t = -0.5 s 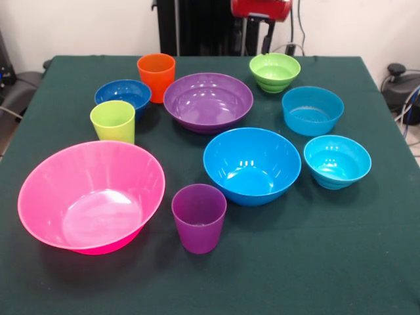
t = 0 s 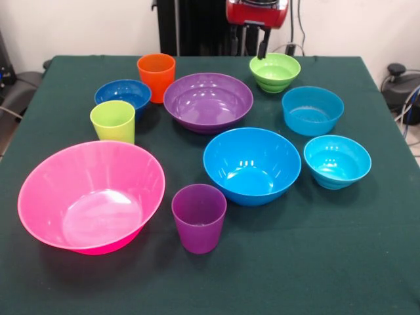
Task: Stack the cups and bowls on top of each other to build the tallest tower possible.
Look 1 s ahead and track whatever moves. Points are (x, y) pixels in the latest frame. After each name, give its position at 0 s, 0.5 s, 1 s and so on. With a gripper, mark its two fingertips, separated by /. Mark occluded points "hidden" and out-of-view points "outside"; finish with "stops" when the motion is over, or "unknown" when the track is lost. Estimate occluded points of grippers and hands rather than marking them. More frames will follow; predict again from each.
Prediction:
gripper: (258, 59)/(237, 56) (252, 66)/(231, 62) (252, 69)/(231, 67)

